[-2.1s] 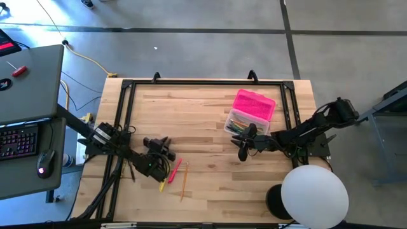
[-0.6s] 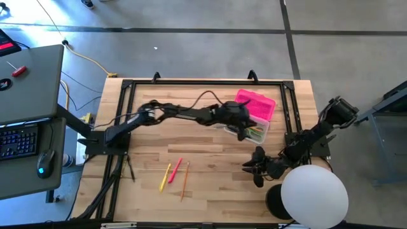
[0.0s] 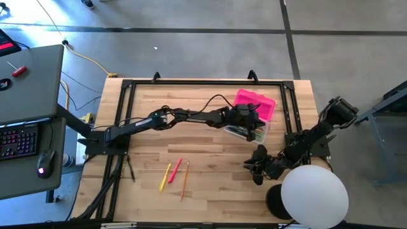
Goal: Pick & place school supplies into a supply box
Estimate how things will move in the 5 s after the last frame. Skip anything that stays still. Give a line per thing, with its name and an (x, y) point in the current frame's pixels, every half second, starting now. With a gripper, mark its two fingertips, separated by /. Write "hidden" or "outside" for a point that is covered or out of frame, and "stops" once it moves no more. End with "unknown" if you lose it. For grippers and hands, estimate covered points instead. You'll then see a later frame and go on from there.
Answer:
robot's left gripper: (264, 123)/(264, 125) (265, 119)/(266, 125) (238, 104)/(239, 108) (199, 83)/(201, 88) (174, 82)/(177, 88) (169, 79)/(172, 84) (162, 76)/(165, 81) stops
robot's right gripper: (243, 167)/(244, 164) (242, 164)/(243, 161) (241, 152)/(242, 149) (233, 133)/(234, 130) (230, 125)/(230, 122) (232, 127)/(232, 124) (233, 128)/(233, 125) (233, 125)/(233, 124) (240, 119)/(240, 119) (249, 121)/(249, 120) (249, 118)/(250, 118)

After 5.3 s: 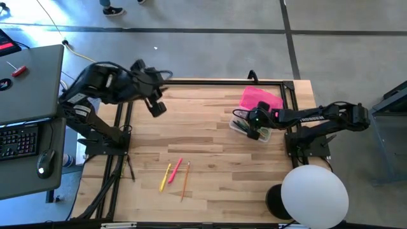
robot's left gripper: (166, 83)/(168, 88) (153, 103)/(157, 107) (153, 107)/(156, 110) (153, 107)/(156, 110) (150, 109)/(154, 112) (152, 125)/(156, 128) (139, 157)/(143, 158) (134, 166)/(138, 167) (130, 175)/(135, 175) (131, 174)/(135, 174) (147, 171)/(151, 172)
robot's right gripper: (249, 120)/(249, 119) (249, 119)/(249, 118) (247, 117)/(247, 116) (254, 121)/(254, 120) (251, 119)/(253, 113) (223, 122)/(223, 116) (221, 125)/(220, 119) stops

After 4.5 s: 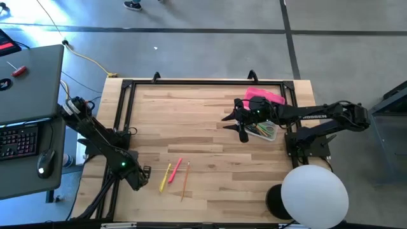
black pen: hidden hidden (146, 167) (146, 166) (147, 166) (149, 165) (164, 159) (192, 144) (207, 134) (209, 134) (209, 132)
robot's left gripper: (131, 174)/(135, 174) (147, 171)/(151, 172) (144, 171)/(148, 173) (143, 175)/(147, 176) (142, 173)/(146, 174) (143, 172)/(146, 173) (162, 167)/(163, 167) (197, 145)/(197, 146) (205, 137)/(205, 138) (209, 134)/(209, 136) (209, 132)/(210, 133)
robot's right gripper: (223, 127)/(222, 121) (223, 125)/(222, 120) (222, 125)/(222, 119) (222, 125)/(222, 119) (222, 125)/(222, 119) (222, 125)/(222, 119) (223, 127)/(222, 121) (215, 137)/(214, 132) (212, 134)/(212, 128) (212, 133)/(211, 127) (213, 137)/(211, 131)

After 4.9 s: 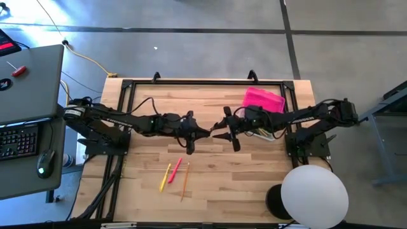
black pen: (209, 132) (209, 133) (209, 133) (209, 133) (209, 132) (209, 130) (221, 122) (240, 111) (239, 107) (241, 113) (243, 119)
robot's left gripper: (209, 133)/(209, 135) (210, 133)/(210, 134) (210, 133)/(210, 135) (210, 132)/(210, 133) (211, 131)/(211, 132) (211, 130)/(211, 131) (208, 120)/(210, 127) (205, 122)/(207, 129) (204, 122)/(207, 129) (204, 127)/(206, 133) (176, 137)/(179, 141)
robot's right gripper: (213, 136)/(211, 130) (211, 134)/(210, 128) (211, 131)/(210, 130) (211, 133)/(210, 128) (211, 133)/(210, 130) (210, 131)/(210, 130) (213, 127)/(213, 126) (241, 114)/(242, 114) (256, 121)/(257, 120) (257, 122)/(260, 118) (236, 110)/(239, 106)

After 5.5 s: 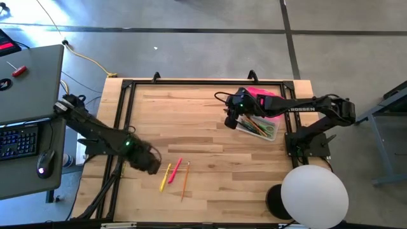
robot's left gripper: (143, 168)/(144, 168) (126, 170)/(129, 170) (124, 164)/(129, 166) (123, 166)/(133, 168) (124, 165)/(133, 168) (131, 168)/(140, 172) (134, 170)/(141, 173) (124, 162)/(131, 166) (125, 170)/(131, 172) (122, 166)/(128, 168) (127, 166)/(134, 168)

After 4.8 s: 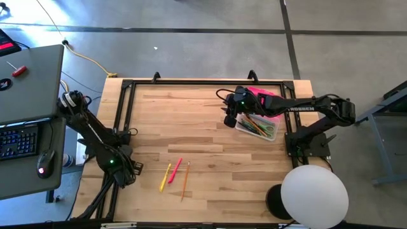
orange pencil: (184, 182) (184, 182) (184, 182) (184, 182) (184, 182) (184, 182) (184, 182) (184, 182) (184, 182) (187, 177) (204, 154)
robot's left gripper: (124, 165)/(130, 167) (143, 169)/(148, 171) (155, 162)/(159, 165) (165, 157)/(169, 160) (167, 150)/(172, 154) (165, 143)/(169, 148) (162, 139)/(166, 144) stops
robot's right gripper: (221, 108)/(223, 104) (221, 108)/(223, 104) (220, 109)/(222, 104) (215, 129)/(214, 124) (207, 172)/(203, 169) (192, 178)/(187, 176) (187, 176)/(184, 174) (190, 175)/(187, 174) (191, 177)/(189, 176) (191, 177)/(191, 177) (189, 162)/(188, 162)

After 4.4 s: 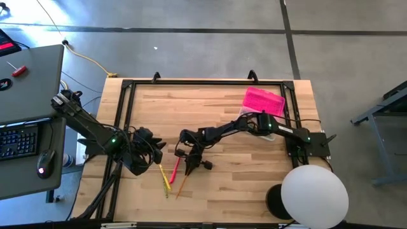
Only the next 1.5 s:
pink pen: (175, 170) (178, 168) (180, 166) (183, 163)
orange pencil: (184, 181) (201, 159) (217, 136) (234, 113)
robot's right gripper: (192, 177)/(191, 177) (188, 168)/(188, 168) (210, 148)/(210, 148) (236, 115)/(236, 115)

